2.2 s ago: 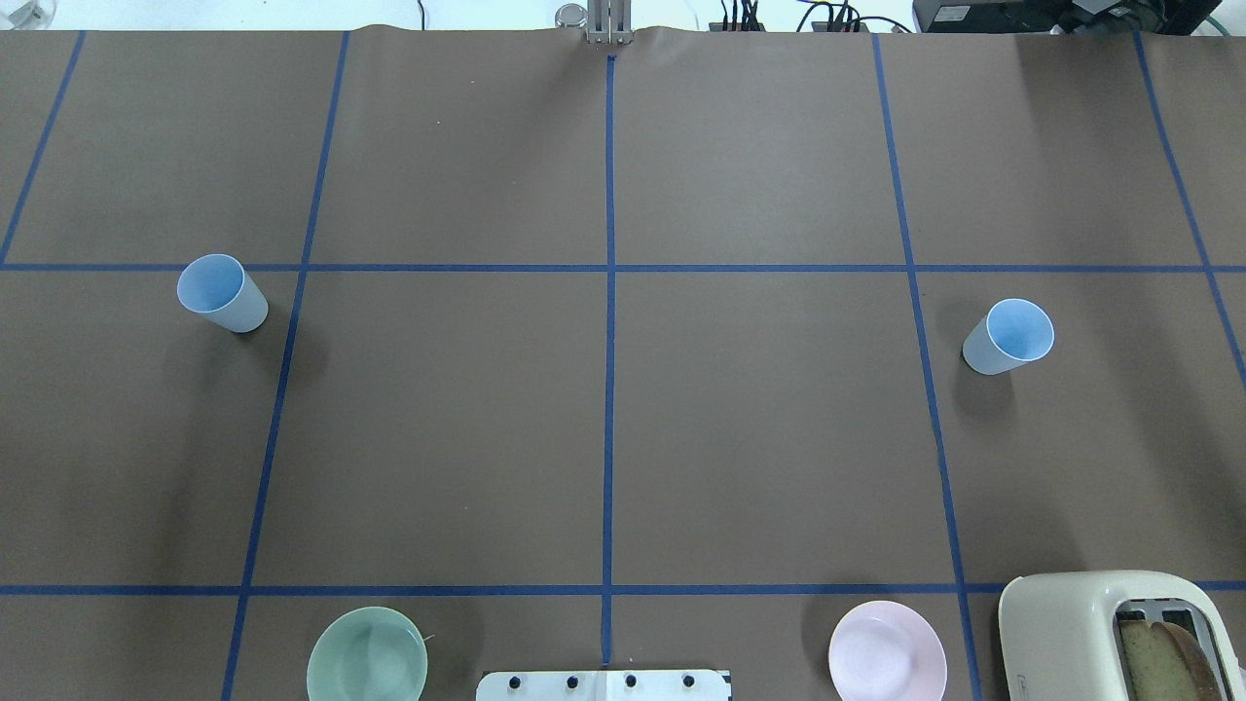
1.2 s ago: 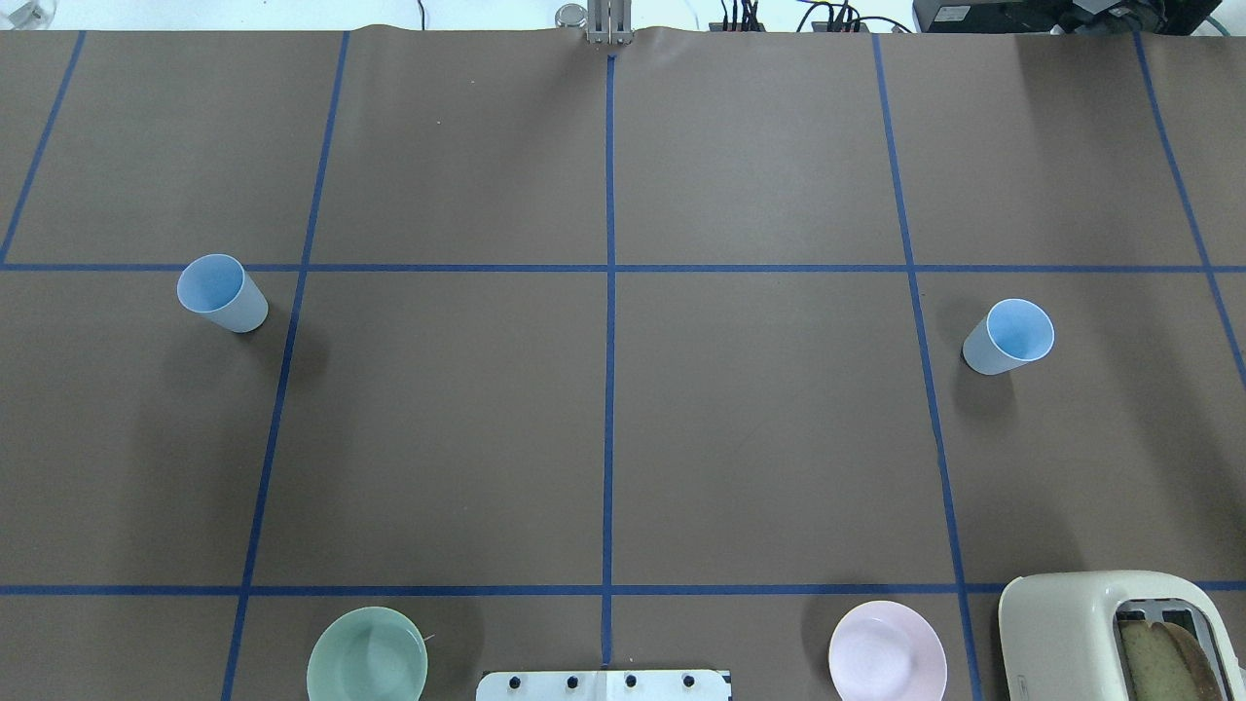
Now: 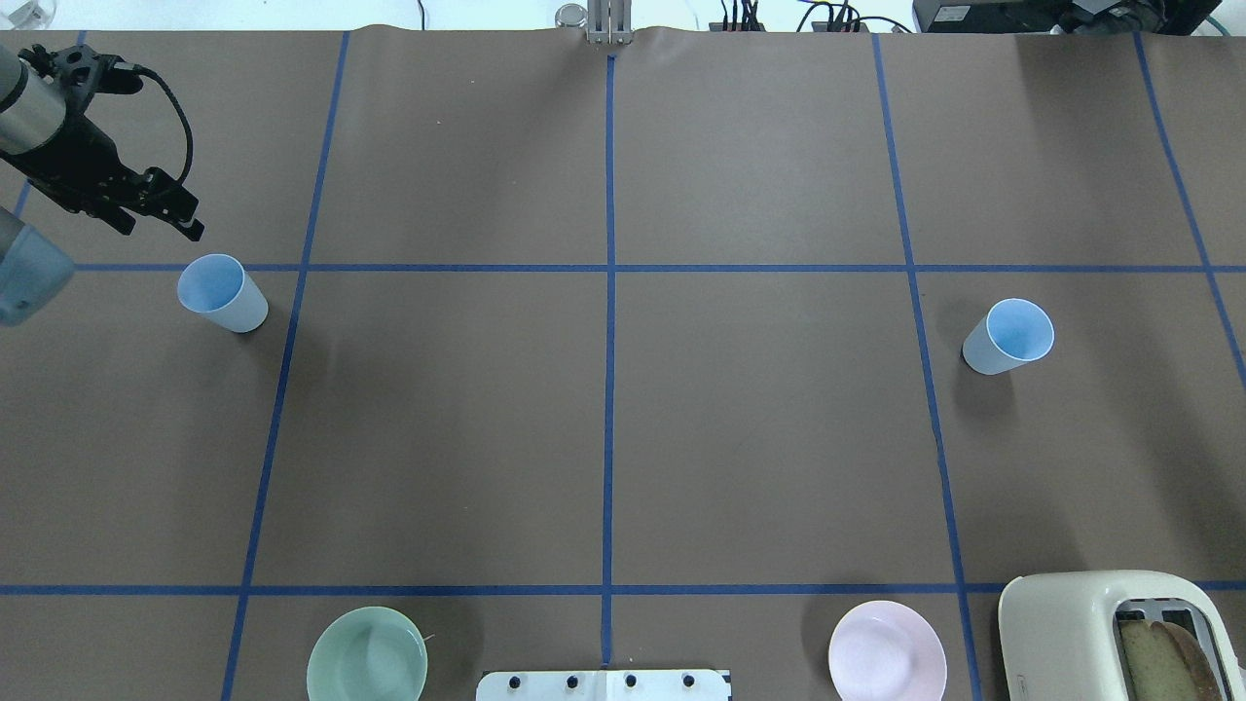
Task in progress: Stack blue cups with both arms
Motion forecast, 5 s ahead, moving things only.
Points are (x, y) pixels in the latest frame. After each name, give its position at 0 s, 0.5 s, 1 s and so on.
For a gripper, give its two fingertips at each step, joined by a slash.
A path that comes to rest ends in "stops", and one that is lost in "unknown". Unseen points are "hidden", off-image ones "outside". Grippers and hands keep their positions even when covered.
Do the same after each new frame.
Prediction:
light blue cup: (222, 294) (222, 294) (222, 294) (222, 294) (223, 293) (235, 287) (289, 274) (409, 261) (528, 288) (571, 299) (590, 307)
robot's left gripper: (131, 228)/(195, 234) (138, 239)/(199, 246) (144, 256)/(201, 264) (159, 275)/(212, 282) (179, 283)/(202, 286) (194, 282)/(195, 282) (235, 259)/(237, 259) (374, 261)/(376, 261) (490, 288)/(491, 287) (544, 296)/(545, 295) (560, 310)/(561, 310)
robot's right gripper: outside outside outside outside (1230, 288)/outside (1164, 291)/(1204, 268) (1110, 288)/(1141, 268) (1063, 295)/(1096, 278) (1060, 300)/(1092, 284) (1057, 302)/(1091, 287) (1044, 317)/(1078, 301)

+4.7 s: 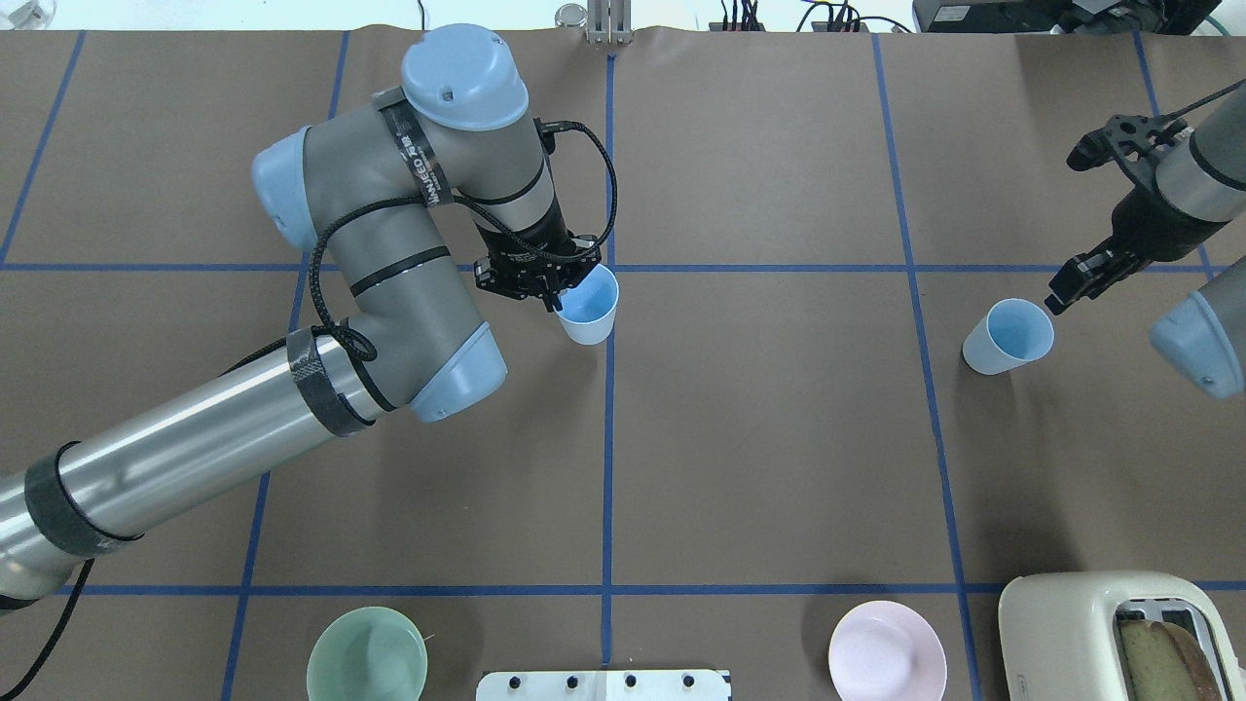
light blue cup: (586, 304) (592, 309) (599, 315) (604, 322) stops
light blue cup: (1009, 337) (1009, 337) (1009, 337) (1009, 337) (1009, 337) (1008, 337) (1006, 337) (1005, 337) (1002, 335) (984, 316) (936, 269)
robot's left gripper: (552, 302)/(554, 302) (563, 314)/(565, 313) (568, 318)/(570, 318) (572, 320)/(574, 320) (574, 321)/(575, 321) (571, 323)/(575, 322) (566, 321)/(582, 318) (559, 298)/(581, 294) (556, 292)/(578, 287) (534, 282)/(555, 277) (411, 243)/(433, 240)
robot's right gripper: (1053, 307)/(1086, 292) (1039, 321)/(1072, 305) (1027, 320)/(1059, 303) (1023, 317)/(1054, 301) (1025, 319)/(1056, 303) (1026, 325)/(1055, 310) (1026, 329)/(1043, 321) (1025, 328)/(1034, 324) (1026, 323)/(1029, 321) (1016, 305)/(1018, 303) (962, 260)/(965, 259)

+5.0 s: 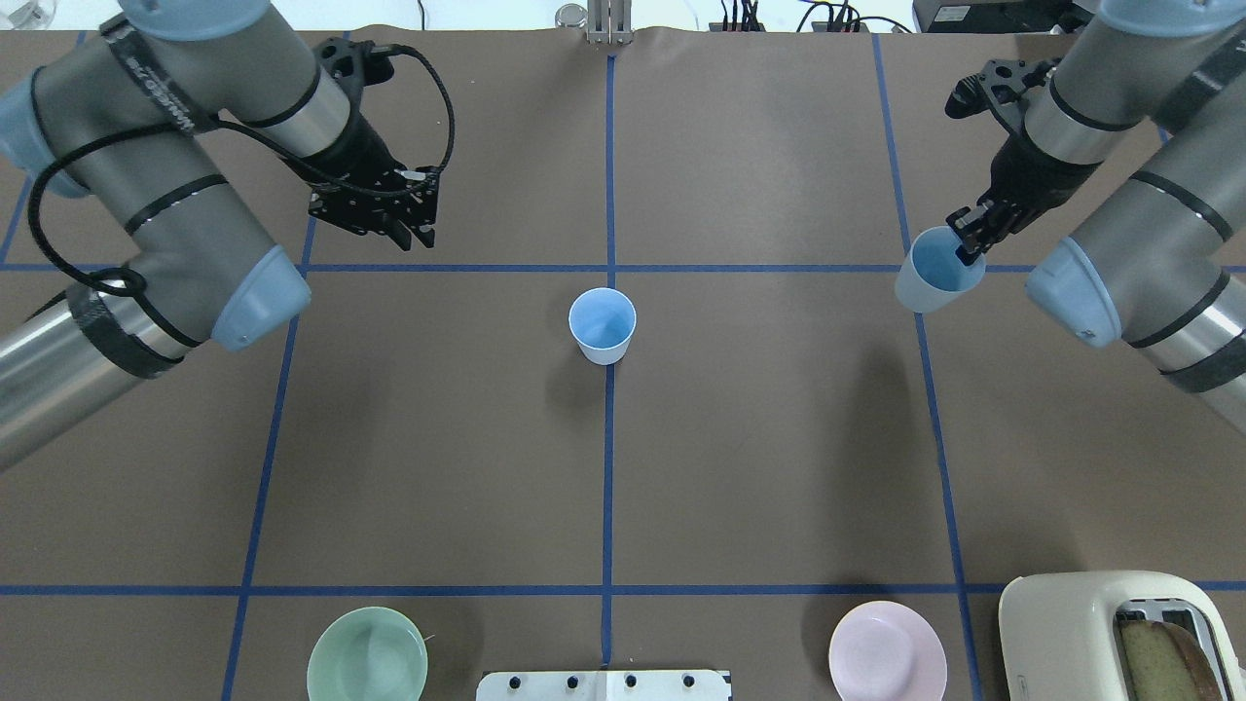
light blue cup: (938, 269) (812, 269) (708, 291) (632, 289) (615, 286) (608, 294) (604, 302) (604, 304) (602, 314) stops
robot's left gripper: (413, 243)/(435, 240) (301, 230)/(322, 230) (215, 245)/(237, 249) (186, 251)/(207, 255) (184, 251)/(206, 256) (185, 251)/(206, 256) (184, 252)/(205, 256) (185, 251)/(206, 256) (185, 251)/(206, 256) (178, 242)/(198, 246) (115, 196)/(142, 200)
robot's right gripper: (964, 261)/(966, 260) (844, 262)/(848, 261) (735, 295)/(739, 294) (662, 289)/(665, 288) (645, 282)/(648, 281) (641, 290)/(644, 290) (636, 298)/(640, 298) (638, 300)/(641, 299) (634, 301)/(643, 300) (608, 289)/(669, 282) (766, 192)/(840, 184)

